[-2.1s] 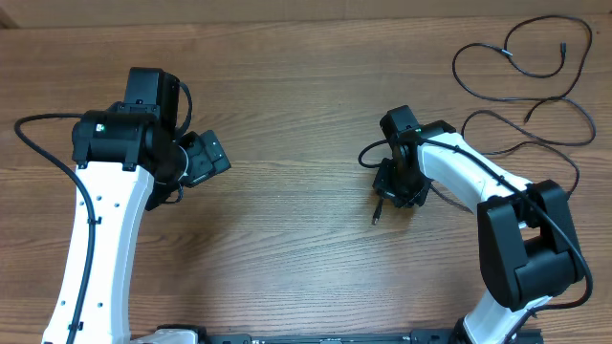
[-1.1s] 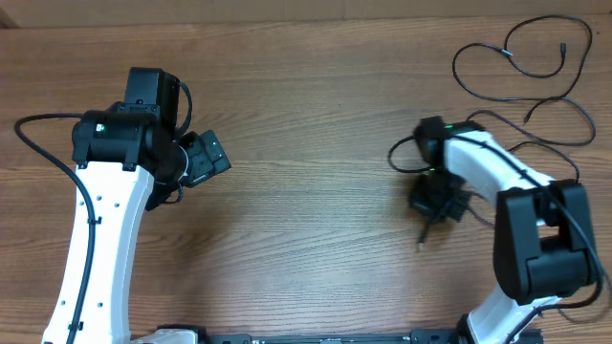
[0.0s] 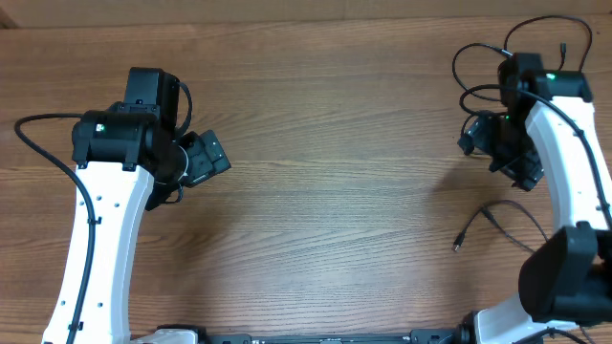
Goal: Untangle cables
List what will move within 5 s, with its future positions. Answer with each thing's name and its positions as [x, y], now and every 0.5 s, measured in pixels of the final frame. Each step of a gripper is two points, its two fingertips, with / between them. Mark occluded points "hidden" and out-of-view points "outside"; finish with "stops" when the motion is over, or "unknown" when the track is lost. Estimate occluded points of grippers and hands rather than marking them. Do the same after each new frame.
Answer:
robot's right gripper: [472, 154]/[516, 182] [514, 144]/[555, 180] [580, 162]/[609, 209] [596, 159]/outside outside outside outside outside outside [600, 244]/[604, 283] [594, 251]/[597, 285]

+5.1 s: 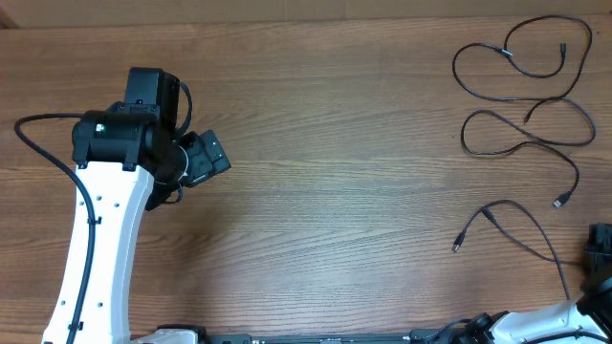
short black USB cable: [526, 238] [528, 235] [531, 232] [532, 223] [532, 210] stops
robot's right gripper: [595, 251]/[598, 282] [596, 256]/[598, 276] [604, 251]/[605, 253] [602, 197]/[602, 197] [593, 155]/outside [521, 156]/[534, 193] [440, 160]/[474, 189] [404, 173]/[443, 194] [405, 184]/[448, 202] [429, 186]/[472, 205] [447, 204]/[471, 216]

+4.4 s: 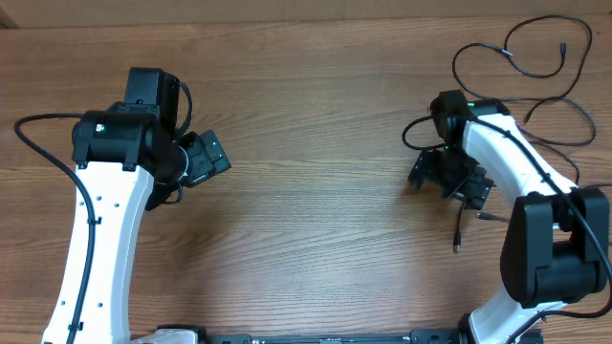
robot's right gripper: [424, 187]/[467, 205] [446, 201]/[474, 216] [457, 213]/[457, 213] [473, 233]/[473, 233] [459, 210]/[501, 238] [468, 194]/[511, 224] [440, 183]/[482, 207] [436, 179]/[477, 202] [436, 175]/[477, 199] [434, 174]/[474, 197] [454, 168]/[496, 195]

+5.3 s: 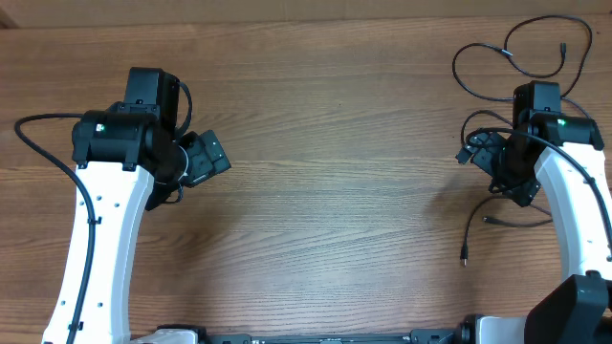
robot's right gripper: [464, 161]/[505, 190] [462, 172]/[505, 202] [433, 198]/[484, 218] [436, 223]/[488, 243] [439, 216]/[493, 234] [455, 192]/[511, 196] [451, 200]/[504, 198] [448, 196]/[500, 193] [441, 194]/[492, 188] [435, 195]/[485, 188] [434, 196]/[485, 188]

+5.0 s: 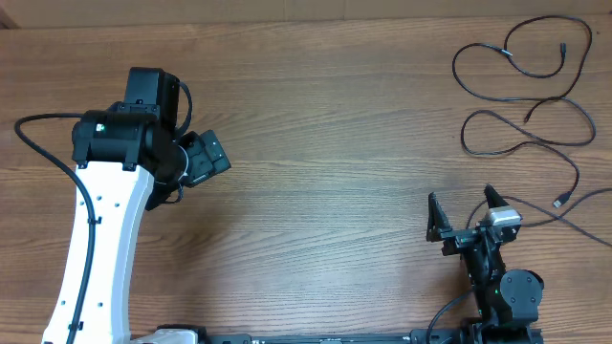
robot's left gripper: [171, 192]/[220, 165] [171, 192]/[220, 165] [171, 192]/[220, 165] [171, 192]/[220, 165] [169, 191]/[217, 165] [177, 186]/[226, 170] [195, 192]/[243, 194] [192, 177]/[241, 184] stops

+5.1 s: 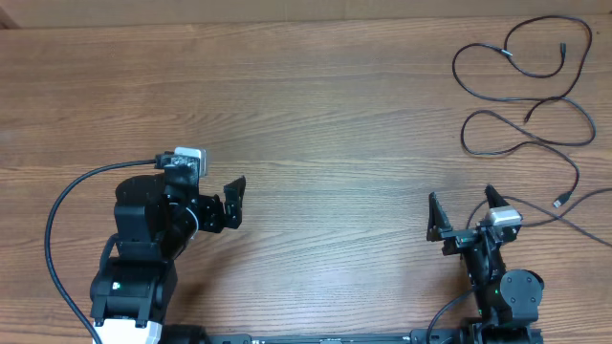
robot's left gripper: [194, 173]/[242, 181] [194, 175]/[243, 183] [177, 189]/[229, 200] [171, 199]/[224, 208] [169, 195]/[223, 204] [164, 188]/[220, 197] [163, 190]/[216, 194] [166, 201]/[216, 201] [157, 203]/[208, 200] stops

